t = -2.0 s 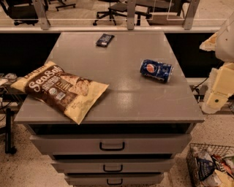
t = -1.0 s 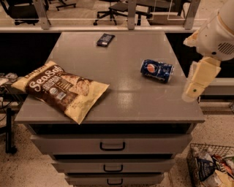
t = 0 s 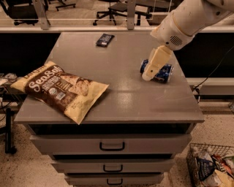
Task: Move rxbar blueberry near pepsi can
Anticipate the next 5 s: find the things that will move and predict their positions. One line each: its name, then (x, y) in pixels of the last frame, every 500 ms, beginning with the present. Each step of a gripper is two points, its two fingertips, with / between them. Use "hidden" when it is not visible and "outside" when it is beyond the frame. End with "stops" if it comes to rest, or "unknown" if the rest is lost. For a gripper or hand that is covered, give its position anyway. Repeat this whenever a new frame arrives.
robot gripper: (146, 79)/(151, 34) (136, 74)/(145, 32) (121, 65)/(134, 29) (108, 56)/(126, 27) (101, 50)/(119, 26) (94, 48)/(113, 27) (92, 47)/(110, 28) (90, 47)/(108, 30) (88, 48)/(105, 32) (95, 44)/(105, 34) (102, 41)/(104, 36)

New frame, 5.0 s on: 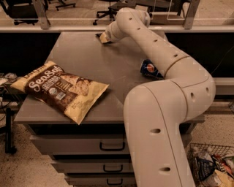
dark blue RXBAR blueberry bar: (104, 38) (105, 37) (109, 33) (115, 29) (123, 25) (130, 34) (137, 42) (138, 51) (139, 60) (151, 64) (156, 71)
robot gripper: (102, 41)/(104, 36) (103, 40)/(106, 35) (108, 37)/(110, 32) (115, 33)/(118, 28) (125, 30)/(128, 24) (133, 38)/(136, 32) (142, 46)/(144, 40) (143, 55)/(146, 49) (144, 64)/(147, 58) (158, 67)/(161, 61) (164, 75)/(166, 68)

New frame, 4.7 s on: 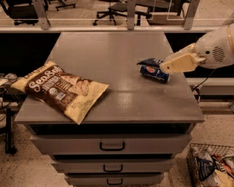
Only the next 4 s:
dark blue RXBAR blueberry bar: (154, 65) (157, 75) (159, 82) (161, 86) (162, 89) (164, 92) stops
robot gripper: (162, 68)/(165, 61) (165, 78)/(167, 71) (167, 85)/(169, 77) (168, 89)/(170, 81) (169, 92)/(170, 83) (171, 95)/(172, 79) (175, 98)/(176, 72) (181, 96)/(185, 62) (190, 83)/(200, 48)

